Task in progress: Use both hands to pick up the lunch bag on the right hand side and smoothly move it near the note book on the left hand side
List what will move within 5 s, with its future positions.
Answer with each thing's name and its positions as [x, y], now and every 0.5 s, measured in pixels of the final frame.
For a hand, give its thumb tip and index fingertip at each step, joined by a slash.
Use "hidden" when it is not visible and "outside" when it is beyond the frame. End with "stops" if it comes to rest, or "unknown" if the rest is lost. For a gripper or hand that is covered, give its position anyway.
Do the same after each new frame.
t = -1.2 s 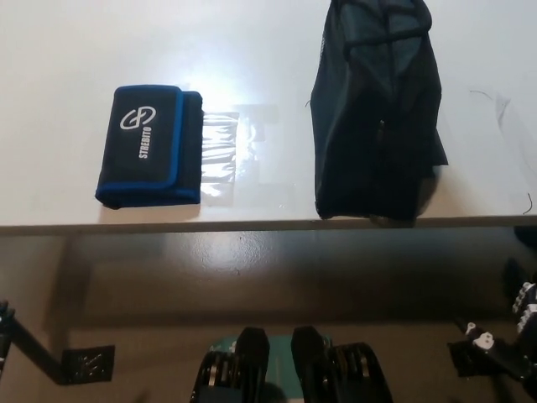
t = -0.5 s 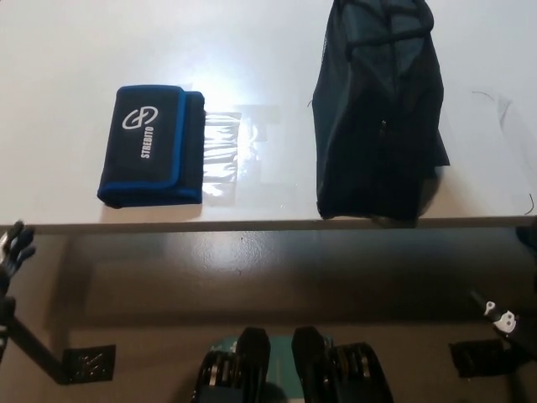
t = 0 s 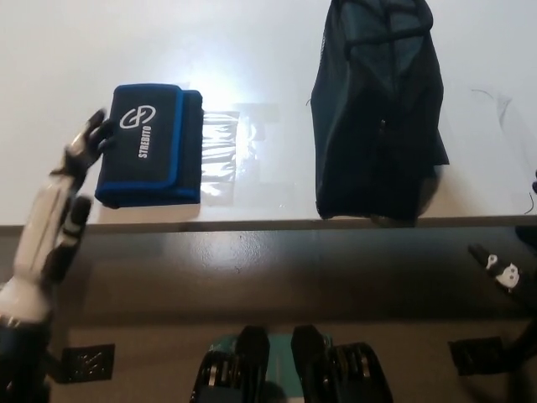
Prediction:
dark lunch bag: [378, 104] [378, 104] [378, 104] [378, 104] [378, 104] [371, 103] [339, 97] [316, 93] [282, 89] [264, 88] [248, 86]
left robot hand: [84, 198]/[102, 111] [202, 104]/[213, 40] [274, 67]/[277, 22] [296, 56]/[301, 32] [316, 43]/[323, 36] [317, 44]/[323, 42] [298, 51]/[305, 47] [272, 53]/[280, 49] [225, 52]/[235, 44] [176, 39]/[194, 31] [159, 41]/[179, 32]
right robot hand: [471, 248]/[534, 186] [469, 186]/[526, 131] [450, 132]/[488, 95] [450, 106]/[457, 92] [460, 96]/[449, 84] [444, 84]/[431, 80] [373, 80]/[383, 71] [344, 75]/[355, 67] [306, 70]/[319, 60] [289, 65]/[301, 57] [272, 62]/[284, 54]

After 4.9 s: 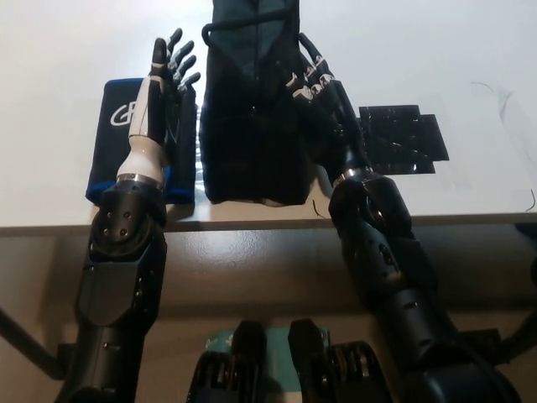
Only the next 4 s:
dark lunch bag: [253, 86] [232, 85] [233, 88] [245, 94] stops
left robot hand: [160, 39]/[180, 29] [158, 49]/[176, 41] [158, 61]/[171, 53] [117, 82]/[121, 68] [65, 91]/[65, 69] outside outside outside outside
right robot hand: [279, 62]/[290, 55] [251, 62]/[264, 54] [254, 72]/[270, 62] [305, 102]/[332, 88] [389, 142]/[432, 111] [452, 242]/[507, 200] [462, 284]/[515, 257] [460, 286]/[510, 264] [460, 285]/[507, 260]

